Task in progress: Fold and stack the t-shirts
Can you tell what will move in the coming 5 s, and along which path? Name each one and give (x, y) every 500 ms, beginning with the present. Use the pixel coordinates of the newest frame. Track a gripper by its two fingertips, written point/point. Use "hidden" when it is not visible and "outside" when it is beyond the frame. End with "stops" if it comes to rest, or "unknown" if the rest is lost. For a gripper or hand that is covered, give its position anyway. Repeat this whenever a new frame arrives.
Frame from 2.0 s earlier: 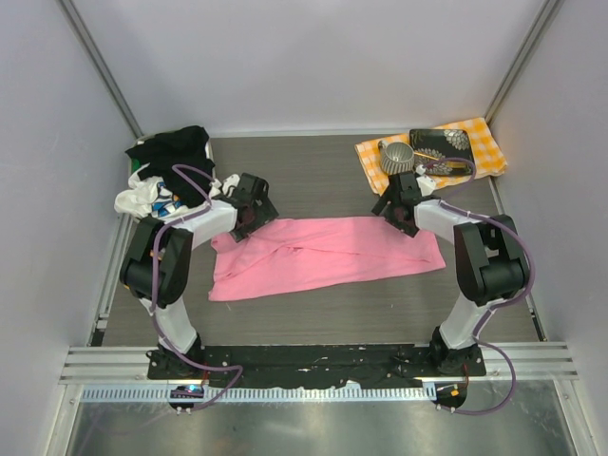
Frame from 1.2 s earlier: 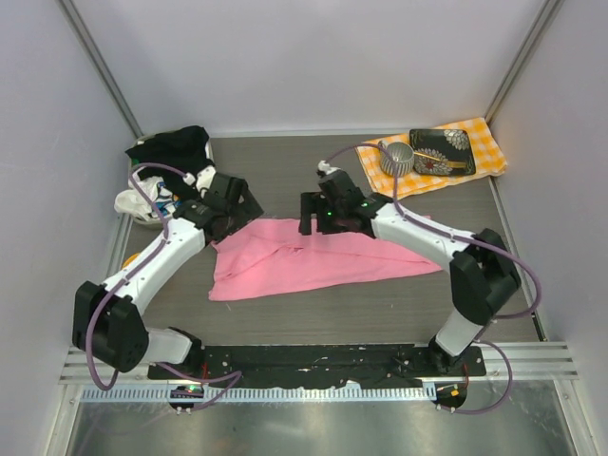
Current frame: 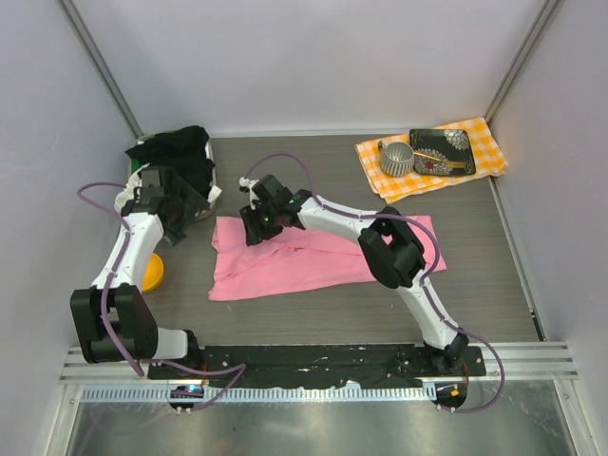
robot's left gripper: (186, 234)/(207, 209) (184, 235)/(206, 209) (184, 235)/(206, 209) (187, 237)/(207, 211) (188, 239)/(209, 214) (189, 238)/(209, 212) (215, 233)/(239, 211) (258, 235)/(285, 219) (254, 254)/(279, 237) stops
robot's right gripper: (248, 244)/(259, 239) (249, 242)/(260, 237) (251, 244)/(261, 239) (261, 244)/(262, 243) (273, 250)/(274, 249) (284, 285)/(307, 265) (278, 238)/(308, 222) (354, 219)/(385, 222) (412, 207)/(441, 221) (415, 218)/(437, 230) (420, 220)/(429, 225)

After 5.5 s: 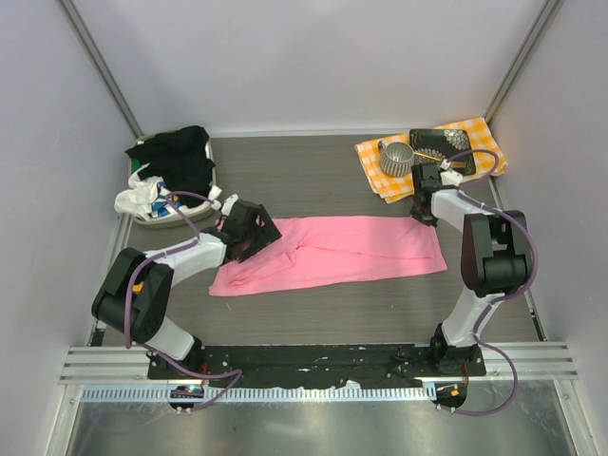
pink t-shirt: (323, 253) (324, 251) (322, 248) (319, 251) (317, 252) (316, 253) (317, 254) (322, 247) (327, 237) (330, 229) (330, 228)
robot's left gripper: (253, 251)/(278, 235) (250, 253)/(275, 237) (247, 254)/(273, 238) (244, 258)/(270, 243) (243, 253)/(270, 237) (236, 258)/(264, 242) (234, 274)/(262, 258) (248, 239)/(275, 225) (256, 219)/(283, 208) (254, 176)/(280, 162) (230, 174)/(258, 157)
robot's right gripper: (426, 221)/(426, 221) (426, 211)/(426, 211) (424, 194)/(438, 204) (412, 188)/(435, 203) (388, 211)/(412, 222) (367, 227)/(390, 235) (367, 246)/(392, 252) (362, 272)/(388, 278) (356, 262)/(384, 268) (365, 249)/(394, 253) (368, 262)/(395, 266)

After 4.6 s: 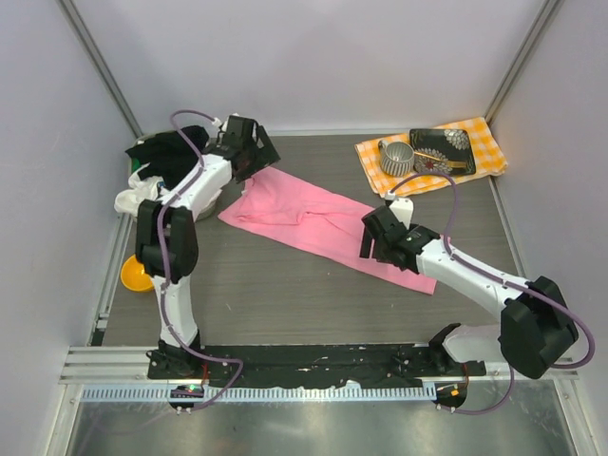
pink t-shirt: (330, 228) (329, 228) (325, 230) (316, 255) (316, 255) (316, 255) (316, 255) (317, 257) (332, 237) (338, 227) (338, 227)
robot's left gripper: (252, 175)/(278, 160) (227, 182)/(256, 165) (221, 210)/(250, 194) (220, 211)/(249, 195) (212, 216)/(242, 199) (211, 217)/(241, 200) (214, 217)/(244, 200) (216, 218)/(246, 201) (223, 220)/(252, 204) (227, 223)/(256, 208) (228, 225)/(257, 210)
robot's right gripper: (369, 250)/(398, 255) (367, 264)/(394, 269) (338, 271)/(363, 273) (287, 320)/(314, 312) (267, 216)/(296, 213) (268, 209)/(293, 206) (254, 192)/(278, 190) (255, 195)/(278, 196) (305, 155)/(326, 166) (320, 159)/(342, 169) (316, 169)/(341, 176)

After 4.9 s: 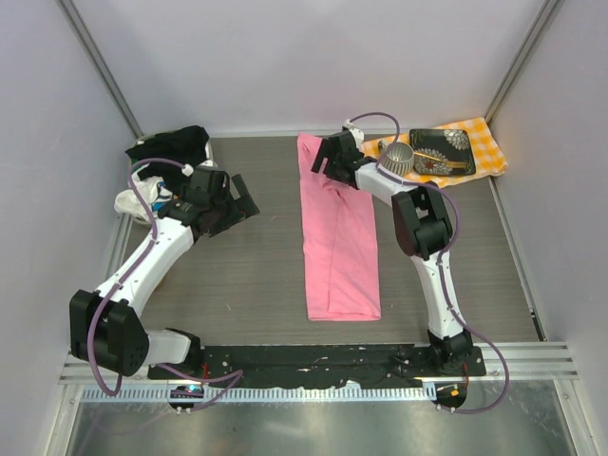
robot's left gripper: (228, 225)/(257, 210) (228, 225)/(257, 210) (228, 225)/(257, 210) (228, 225)/(257, 210) (228, 225)/(257, 210) (228, 225)/(257, 210) (230, 230)/(258, 215) (266, 293)/(294, 285) (295, 312)/(321, 303) (316, 306)/(326, 300) (318, 306)/(318, 306)
robot's right gripper: (316, 168)/(340, 176) (313, 167)/(338, 172) (310, 166)/(336, 171) (305, 169)/(331, 174) (304, 170)/(330, 174) (282, 176)/(308, 177) (283, 192)/(311, 188) (359, 234)/(391, 239) (370, 280)/(398, 288) (371, 281)/(399, 290) (368, 296)/(394, 305)

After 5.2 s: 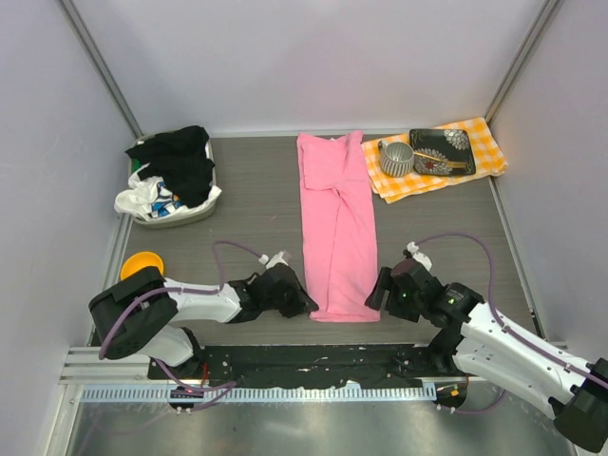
pink t-shirt: (338, 227) (338, 227) (336, 228) (333, 234) (329, 227) (327, 217) (327, 213) (327, 209) stops
robot's left gripper: (316, 307)/(316, 307) (315, 307)/(315, 307) (312, 308)/(312, 308) (309, 316)/(309, 315) (303, 295)/(303, 295) (296, 276)/(296, 276) (301, 253)/(301, 253) (301, 239)/(301, 239) (290, 219)/(311, 202) (279, 213)/(300, 195) (274, 272)/(299, 259)
robot's right gripper: (366, 303)/(390, 311) (363, 309)/(380, 315) (362, 307)/(368, 309) (360, 313)/(360, 313) (359, 298)/(360, 298) (358, 270)/(358, 270) (353, 252)/(353, 252) (357, 236)/(357, 236) (343, 211)/(367, 219) (343, 197)/(372, 205) (354, 252)/(384, 257)

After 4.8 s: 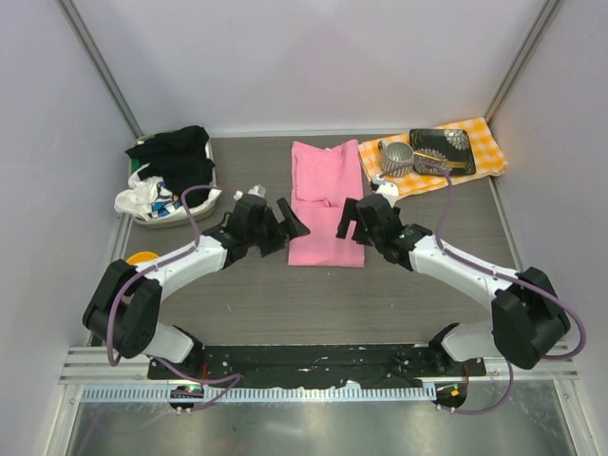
pink t-shirt: (327, 205) (327, 205) (327, 205) (327, 205) (327, 205) (322, 215) (315, 230) (311, 217) (311, 209) (310, 203) (310, 200)
robot's left gripper: (284, 245)/(307, 230) (279, 266)/(304, 253) (297, 257)/(300, 255) (300, 256)/(300, 256) (301, 256)/(301, 256) (297, 264)/(297, 264) (294, 294)/(294, 294) (292, 247)/(292, 246) (289, 221)/(290, 221) (282, 190)/(283, 190) (265, 178)/(285, 158)
robot's right gripper: (341, 226)/(372, 232) (358, 258)/(388, 262) (359, 260)/(389, 265) (354, 261)/(382, 268) (351, 256)/(367, 260) (358, 264)/(358, 264) (354, 283)/(354, 283) (341, 242)/(341, 242) (345, 204)/(345, 204) (334, 176)/(335, 176) (323, 159)/(349, 168)

